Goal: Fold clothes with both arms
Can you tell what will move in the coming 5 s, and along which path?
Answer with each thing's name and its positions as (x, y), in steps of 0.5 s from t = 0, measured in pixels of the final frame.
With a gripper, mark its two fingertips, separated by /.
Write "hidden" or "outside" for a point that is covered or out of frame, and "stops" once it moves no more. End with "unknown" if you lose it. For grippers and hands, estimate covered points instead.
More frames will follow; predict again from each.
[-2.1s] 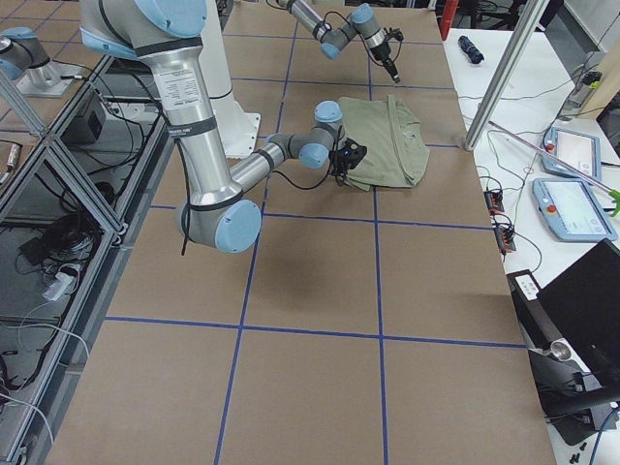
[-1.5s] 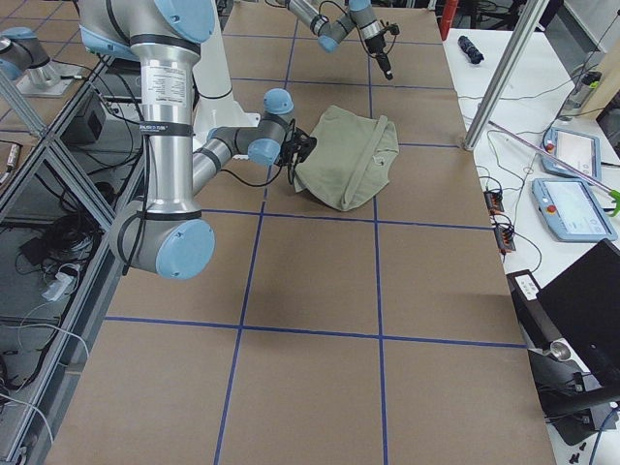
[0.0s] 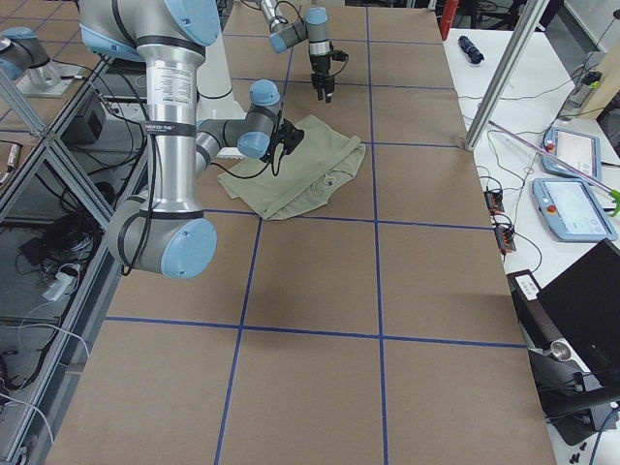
olive green shirt: (294, 170) (294, 170) (294, 170) (294, 170) (298, 167) (322, 154) (345, 140) (360, 132) stops
robot's left gripper: (321, 102)/(328, 104) (304, 113)/(310, 117) (302, 117)/(307, 121) (308, 119)/(311, 121) (315, 118)/(315, 118) (343, 103)/(343, 103) (389, 94)/(389, 94) (413, 101)/(413, 101) (399, 89)/(402, 91) (388, 78)/(390, 80) (385, 77)/(387, 78)
robot's right gripper: (286, 144)/(271, 162) (290, 146)/(274, 164) (290, 148)/(275, 165) (290, 148)/(275, 165) (290, 149)/(275, 166) (292, 148)/(276, 166) (299, 149)/(283, 167) (321, 148)/(305, 165) (339, 135)/(325, 153) (331, 130)/(327, 146) (318, 130)/(318, 145)

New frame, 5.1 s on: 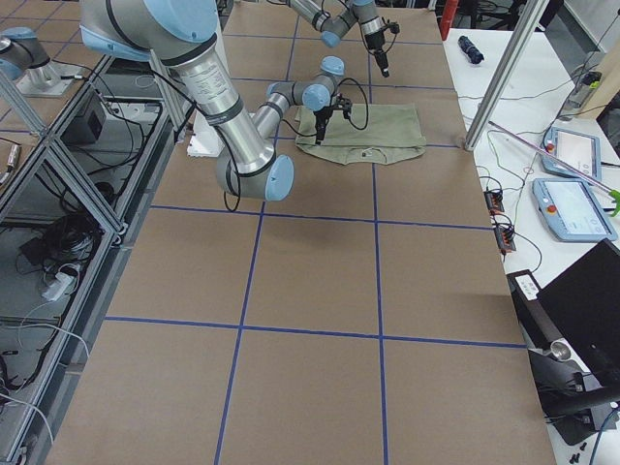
robot's right gripper: (317, 129)/(317, 144) (312, 132)/(312, 146) (308, 140)/(308, 153) (300, 160)/(302, 174) (305, 147)/(309, 160) (324, 132)/(329, 145) (325, 137)/(330, 148) (325, 144)/(330, 155) (327, 162)/(332, 174) (338, 162)/(345, 174) (362, 138)/(369, 150)

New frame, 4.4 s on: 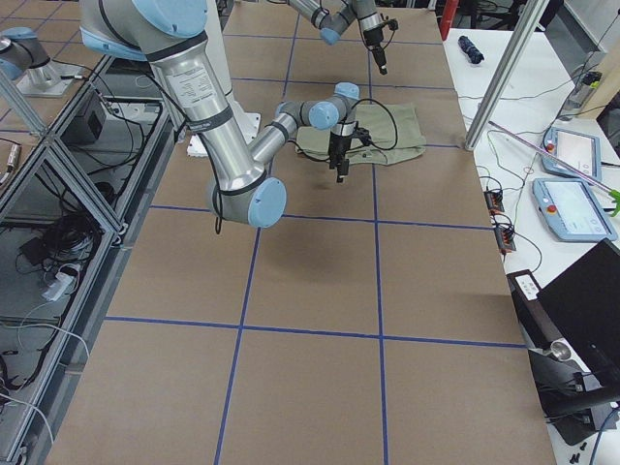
robot's right gripper: (333, 168)/(340, 181) (358, 141)/(364, 153) (370, 141)/(377, 153) (390, 158)/(397, 170) (391, 147)/(395, 161) (355, 137)/(350, 153) (319, 136)/(307, 150) (308, 143)/(297, 154) (311, 147)/(300, 157) stops

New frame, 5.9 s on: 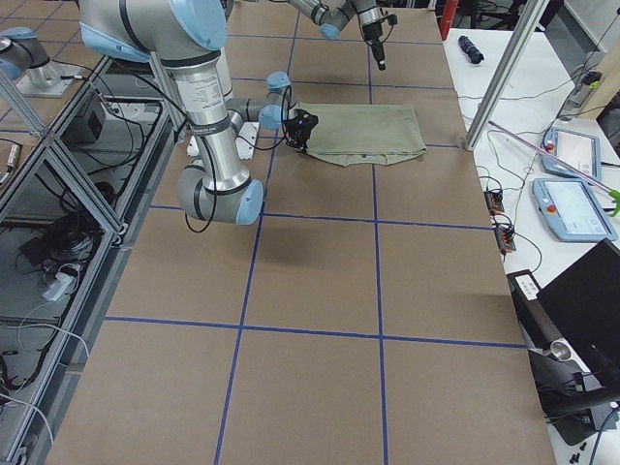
olive green shirt: (360, 134) (359, 135) (357, 135) (355, 135) (355, 136) (355, 136) (352, 136) (347, 136) stops
robot's left gripper: (381, 70)/(383, 71) (368, 69)/(370, 70) (326, 85)/(329, 85) (305, 98)/(309, 99) (297, 102)/(300, 104) (294, 105)/(298, 107) (294, 106)/(296, 108) (295, 107)/(295, 107) (289, 103)/(289, 103) (271, 91)/(271, 91) (300, 80)/(300, 79)
robot's right gripper: (306, 151)/(305, 152) (302, 145)/(301, 146) (298, 144)/(297, 145) (297, 144)/(297, 145) (297, 143)/(296, 144) (297, 143)/(296, 144) (297, 143)/(296, 144) (297, 143)/(296, 144) (291, 142)/(290, 143) (279, 139)/(278, 140) (307, 131)/(306, 132)

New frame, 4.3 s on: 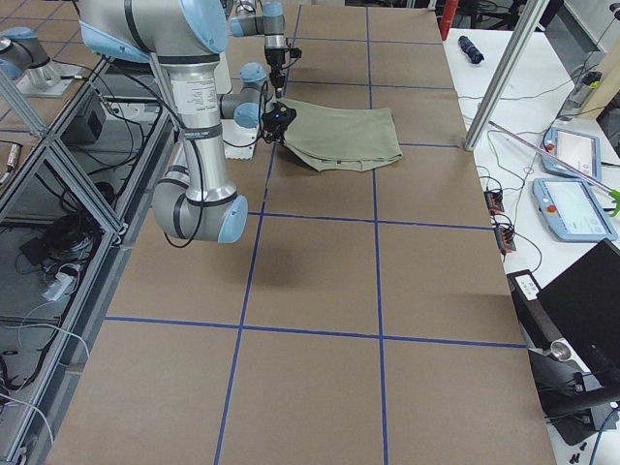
olive green shirt: (340, 136) (344, 136) (349, 136) stops
robot's left gripper: (277, 99)/(277, 99) (279, 84)/(279, 84) (320, 80)/(320, 80) (343, 84)/(343, 84) (354, 88)/(354, 88) (374, 95)/(375, 95) (389, 91)/(392, 93) (391, 84)/(394, 86) (394, 77)/(397, 78) stops
robot's right gripper: (281, 142)/(281, 143) (289, 135)/(288, 136) (330, 128)/(329, 129) (359, 129)/(358, 130) (367, 133)/(366, 134) (382, 142)/(376, 150) (406, 142)/(396, 160) (392, 130)/(383, 148) (365, 133)/(363, 137) (359, 139)/(359, 139) (388, 151)/(388, 151)

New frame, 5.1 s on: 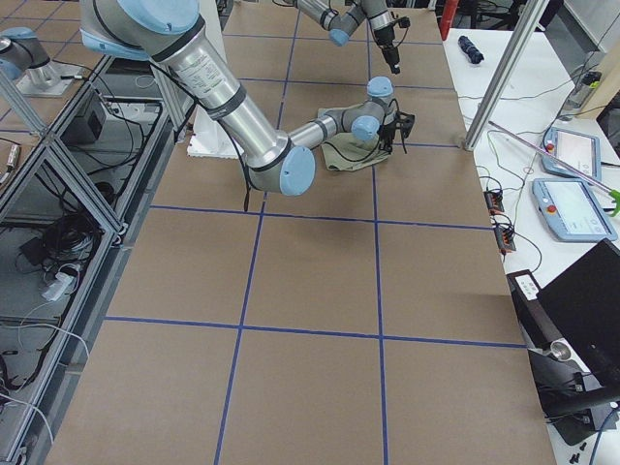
robot's left gripper: (394, 74)/(398, 75) (383, 85)/(385, 86) (363, 104)/(363, 104) (353, 119)/(353, 119) (356, 128)/(356, 128) (378, 124)/(378, 124) (410, 113)/(410, 113) (390, 103)/(390, 103) (357, 113)/(357, 113) (346, 118)/(346, 118) (352, 118)/(352, 118)
robot's right gripper: (393, 153)/(393, 153) (410, 160)/(410, 160) (410, 178)/(409, 180) (409, 173)/(404, 191) (409, 171)/(403, 191) stops

